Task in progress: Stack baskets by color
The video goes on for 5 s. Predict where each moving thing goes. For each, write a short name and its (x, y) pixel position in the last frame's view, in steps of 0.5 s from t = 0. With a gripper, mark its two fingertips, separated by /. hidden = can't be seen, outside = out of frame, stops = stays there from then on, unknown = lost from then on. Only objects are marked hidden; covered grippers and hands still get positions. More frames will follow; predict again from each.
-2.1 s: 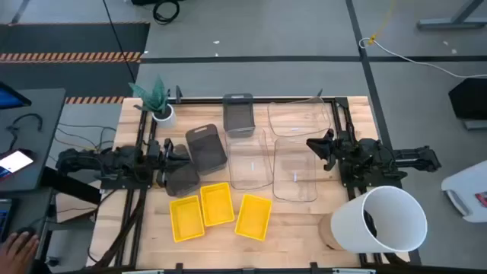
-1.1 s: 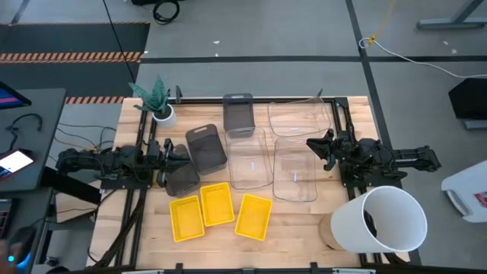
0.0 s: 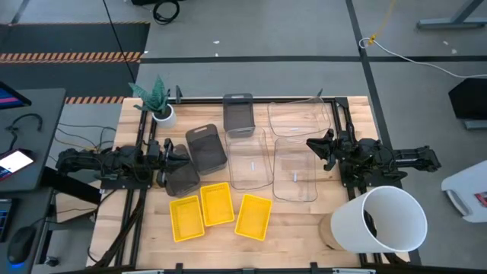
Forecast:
robot's right gripper: (306, 142)/(306, 139) (306, 142)/(306, 139) (306, 142)/(306, 139) (306, 142)/(306, 139) (317, 132)/(317, 128) (312, 132)/(313, 129) (298, 139)/(299, 137) (291, 136)/(292, 133) (280, 144)/(280, 141) (274, 150)/(275, 145) (271, 159)/(273, 152)

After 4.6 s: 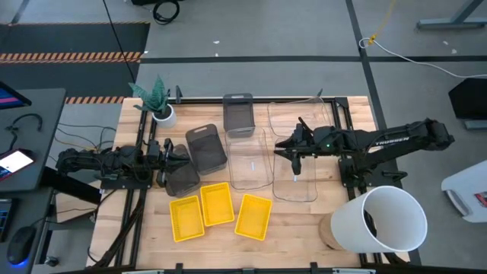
clear plastic basket: (295, 169) (295, 169) (295, 169) (295, 169) (295, 169) (295, 169) (295, 169) (303, 170) (306, 160) (305, 140) (305, 119)
robot's right gripper: (273, 152)/(274, 146) (270, 161)/(271, 154) (269, 169)/(270, 162) (275, 177)/(277, 169) (287, 199)/(287, 189) (288, 208)/(289, 195) (290, 207)/(291, 198) (294, 206)/(294, 205) (297, 198)/(297, 198) (291, 173)/(291, 172) (287, 136)/(287, 136)

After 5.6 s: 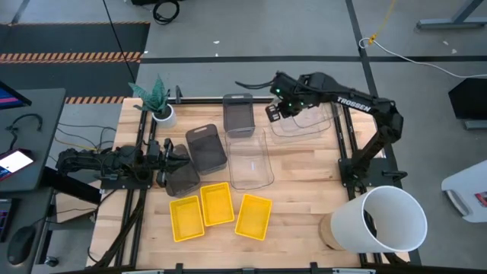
clear plastic basket: (308, 107) (312, 111) (312, 116) (310, 117) (313, 115) (313, 116) (313, 116) (313, 116) (313, 117) (311, 119) (306, 120)
clear plastic basket: (298, 119) (304, 119) (308, 120) (308, 120) (308, 120) (309, 119) (309, 119) (310, 119) (310, 119) (310, 121) (305, 122)
robot's right gripper: (282, 114)/(282, 114) (284, 116)/(284, 116) (284, 120)/(285, 120) (282, 119)/(286, 119) (286, 116)/(286, 116) (288, 116)/(288, 116) (288, 116)/(288, 116) (288, 116)/(288, 116) (288, 122)/(288, 121) (287, 128)/(287, 128) (279, 133)/(283, 131)

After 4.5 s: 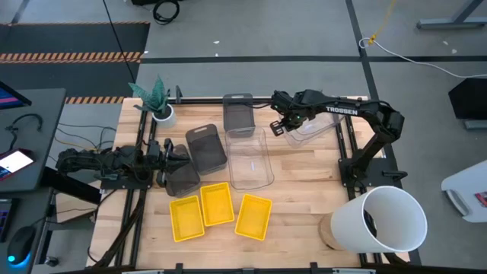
clear plastic basket: (311, 119) (306, 120) (301, 121) stops
clear plastic basket: (310, 121) (305, 122) (300, 124) stops
robot's right gripper: (286, 128)/(287, 128) (278, 133)/(282, 132) (276, 137)/(284, 133) (277, 129)/(284, 121) (271, 129)/(276, 119) (270, 144)/(273, 134) (256, 166)/(256, 154) (247, 188)/(246, 176) (246, 196)/(244, 185) (246, 191)/(245, 184) (247, 188)/(247, 188)

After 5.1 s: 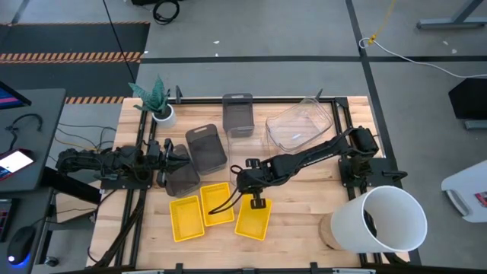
clear plastic basket: (250, 158) (244, 149) (253, 125) (281, 112) (297, 107) (298, 114) (296, 118) (293, 124) stops
robot's right gripper: (246, 188)/(246, 188) (241, 184)/(241, 184) (244, 162)/(244, 162) (261, 142)/(261, 142) (272, 125)/(272, 125) (271, 129)/(271, 129) (267, 133)/(268, 133) (266, 135)/(266, 134) (264, 135)/(268, 132) (263, 136)/(270, 131) (264, 134)/(271, 128)

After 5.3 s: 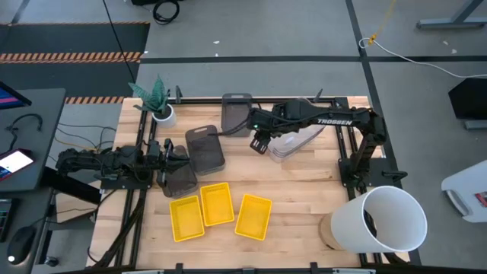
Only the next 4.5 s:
robot's left gripper: (188, 161)/(188, 162) (188, 160)/(188, 162) (188, 160)/(188, 162) (186, 159)/(186, 159) (187, 167)/(187, 167) (199, 198)/(199, 198) (198, 214)/(198, 214) (193, 220)/(193, 220) (196, 228)/(196, 231) (189, 232)/(191, 245)
robot's right gripper: (259, 135)/(264, 127) (254, 145)/(257, 136) (253, 140)/(255, 131) (253, 148)/(254, 139) (253, 150)/(254, 140) (255, 153)/(255, 144) stops

